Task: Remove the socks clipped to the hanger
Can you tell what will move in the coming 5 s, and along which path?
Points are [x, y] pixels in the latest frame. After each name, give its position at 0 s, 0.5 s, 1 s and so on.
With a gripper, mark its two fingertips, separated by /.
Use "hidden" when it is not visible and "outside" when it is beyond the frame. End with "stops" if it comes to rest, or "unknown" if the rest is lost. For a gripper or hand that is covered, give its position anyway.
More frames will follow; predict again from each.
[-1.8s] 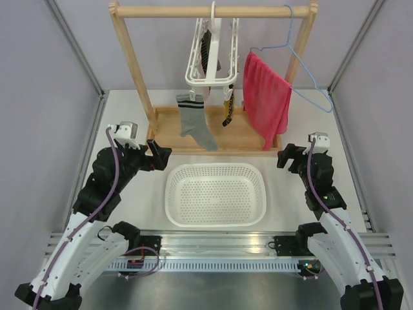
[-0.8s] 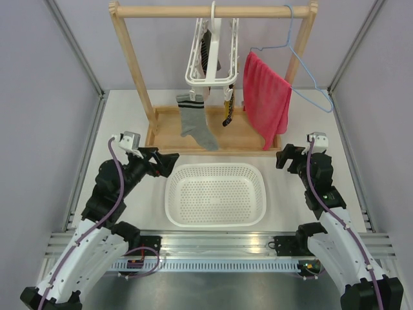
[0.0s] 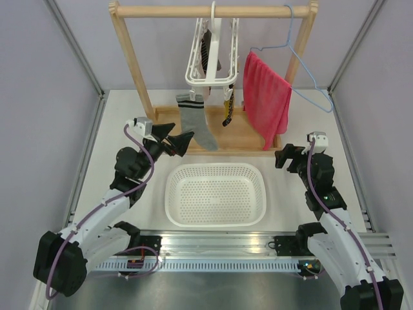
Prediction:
grey sock with black bands: [196, 122] [197, 122] [201, 120] [206, 124] [217, 134] [226, 136] [230, 134] [232, 135] [234, 135] [236, 136] [238, 137]
black striped sock: [230, 106] [230, 106] [230, 106] [232, 104] [239, 98] [243, 94] [245, 91] [244, 91] [245, 90] hidden hidden
yellow sock: [228, 97] [228, 97] [229, 97] [230, 96] [232, 93] [233, 89] [235, 87] [233, 87] [235, 86] hidden hidden
second black striped sock: [206, 53] [206, 53] [206, 53] [205, 54] [196, 57] [190, 59] [188, 60] stops
second grey banded sock: [212, 57] [212, 57] [212, 57] [209, 57] [202, 59] [190, 65] [189, 66] [184, 67] [186, 67] [183, 68] [182, 68]
robot's left gripper: [175, 123]/[193, 131] [187, 124]/[198, 130] [197, 130]/[197, 130] [203, 134]/[203, 134] [218, 149]/[218, 149] [230, 150]/[230, 150] [234, 147]/[234, 147] [234, 148]/[234, 148] [236, 149]/[236, 149] stops
robot's right gripper: [276, 152]/[297, 153] [275, 152]/[296, 154] [273, 152]/[294, 153] [271, 153]/[291, 154] [271, 150]/[291, 150] [265, 122]/[288, 121] [253, 107]/[278, 106] [234, 108]/[260, 104] [224, 102]/[253, 98] [216, 99]/[246, 94] [210, 105]/[239, 101]

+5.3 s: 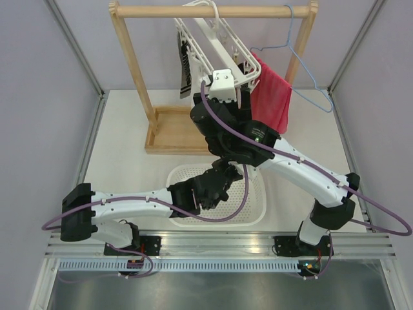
grey sock with black bands: [238, 138] [239, 140] [239, 141] [240, 153] [241, 170] [235, 170] [234, 181] [235, 200] stops
black striped sock: [245, 91] [246, 91] [245, 91] [247, 90] [251, 86] [251, 86] [245, 92] [241, 97] [237, 101] [232, 104] [230, 104]
yellow sock: hidden [232, 87] [232, 87] [234, 87] [237, 87] [236, 88] [233, 94] [232, 96] [232, 95] stops
white sock: [200, 91] [201, 91] [201, 91] [202, 91] [206, 93] [208, 93] [205, 94] [203, 96] [200, 96] [199, 97] [197, 97]
second black striped sock: [187, 61] [186, 62] [186, 62] [187, 64] [188, 71] [189, 73] [189, 68] [191, 65] [197, 62] [206, 59] [206, 57]
second grey banded sock: [185, 66] [180, 68] [182, 68] [184, 70] [185, 77] [186, 78] [189, 75] [197, 69] [205, 66] [209, 67] [212, 66]
robot's left gripper: [238, 150]/[238, 150] [240, 152]/[240, 152] [241, 154]/[241, 154] [242, 156]/[242, 156] [239, 159]/[239, 159] [225, 154]/[225, 154] [232, 174]/[232, 174] [233, 187]/[233, 187] [226, 180]/[242, 195] [212, 160]/[232, 172] [222, 126]/[243, 134]
robot's right gripper: [214, 104]/[243, 101] [219, 102]/[247, 100] [225, 97]/[239, 97] [232, 98]/[232, 98] [228, 101]/[258, 100] [245, 112]/[276, 113] [271, 131]/[297, 136] [274, 144]/[297, 151] [272, 149]/[294, 155] [264, 151]/[285, 157] [262, 149]/[282, 154]

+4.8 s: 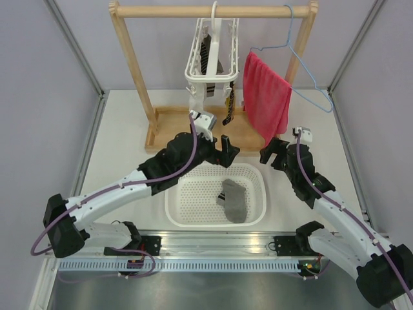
black striped sock: [230, 105] [231, 104] [230, 105] [228, 107] [227, 113] [224, 118] [224, 121] [226, 122] [229, 124] stops
second black striped sock: [205, 57] [206, 57] [206, 57] [205, 56] [206, 57] [214, 59] stops
second grey banded sock: [212, 66] [212, 65] [212, 65] [211, 65] [214, 66] [222, 65] [221, 65] [223, 65] [222, 66] [218, 66] [219, 67]
robot's left gripper: [218, 139]/[238, 148] [219, 117]/[242, 124] [229, 111]/[235, 113] [232, 115]/[232, 115] [236, 127]/[236, 127] [237, 141]/[237, 141] [235, 145]/[235, 145] [237, 149]/[237, 149] [241, 149]/[241, 149] [246, 150]/[246, 150] [246, 152]/[246, 152]
robot's right gripper: [262, 151]/[282, 156] [262, 148]/[282, 152] [261, 146]/[280, 150] [259, 148]/[279, 151] [248, 148]/[265, 145] [243, 123]/[256, 111] [235, 107]/[242, 94] [232, 96]/[237, 82] [229, 89]/[226, 78] [228, 89]/[223, 80] [224, 86]/[217, 79]

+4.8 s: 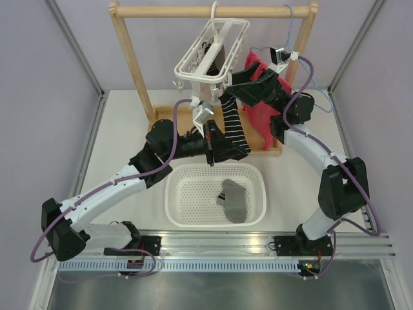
black striped sock: [234, 125] [229, 125] [225, 126] [226, 126] [226, 136] [227, 160] [215, 165] [209, 176] [209, 189] stops
robot's left gripper: [247, 150]/[247, 150] [241, 153]/[241, 153] [238, 154]/[238, 154] [237, 155]/[237, 155] [237, 160]/[237, 160] [236, 162]/[236, 162] [224, 167]/[224, 167] [221, 182]/[221, 182] [216, 180]/[223, 185] [209, 174]/[228, 188] [186, 146]/[209, 150]
robot's right gripper: [226, 87]/[220, 78] [225, 83]/[217, 78] [222, 83]/[214, 79] [220, 81]/[215, 79] [217, 78]/[217, 78] [219, 82]/[214, 79] [224, 111]/[226, 101] [237, 131]/[249, 125] [251, 151]/[266, 149] stops

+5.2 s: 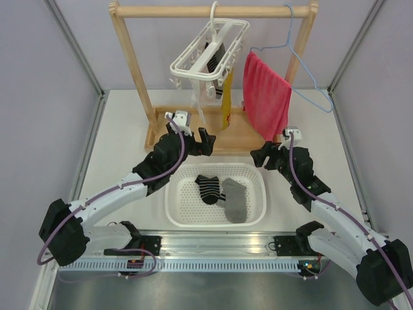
yellow sock: [226, 99] [225, 99] [227, 98] [226, 101] [224, 107] [228, 107] [226, 108] [224, 108] [222, 109] [219, 110] [215, 115]
robot's left gripper: [193, 133]/[215, 136] [216, 114]/[236, 119] [231, 112]/[231, 112] [228, 115]/[228, 115] [234, 127]/[234, 127] [237, 137]/[237, 137] [235, 136]/[235, 136] [230, 137]/[230, 137] [228, 136]/[228, 136] stops
robot's right gripper: [251, 152]/[266, 151] [251, 149]/[265, 148] [249, 148]/[263, 147] [247, 147]/[260, 146] [251, 147]/[264, 146] [256, 103]/[274, 103] [232, 81]/[252, 77] [218, 70]/[240, 65] [211, 73]/[233, 68] [212, 67]/[234, 62] [223, 63]/[227, 62]

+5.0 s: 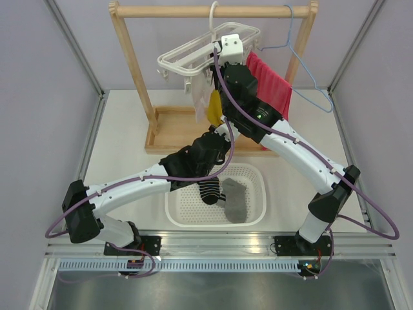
yellow sock: [215, 113] [211, 141] [210, 161] [203, 174] [194, 194] [192, 196] stops
second grey banded sock: hidden [224, 73] [233, 72] [227, 75] [231, 74] [220, 75] [228, 73] [222, 75] [226, 74] [223, 74] [226, 74]
robot's left gripper: [225, 135]/[225, 135] [224, 137]/[224, 137] [213, 152]/[213, 152] [204, 167]/[204, 167] [194, 187]/[194, 187] [183, 189]/[203, 195] [178, 178]/[199, 181] [178, 149]/[196, 146] [185, 108]/[204, 104] [193, 105]/[204, 103] [198, 102]/[198, 102]
robot's right gripper: [223, 63]/[226, 62] [213, 68]/[238, 64] [228, 97]/[253, 94] [257, 127]/[280, 128] [264, 139]/[286, 143] [267, 149]/[287, 153] [269, 149]/[289, 155] [270, 150]/[290, 156] [270, 147]/[289, 152] stops

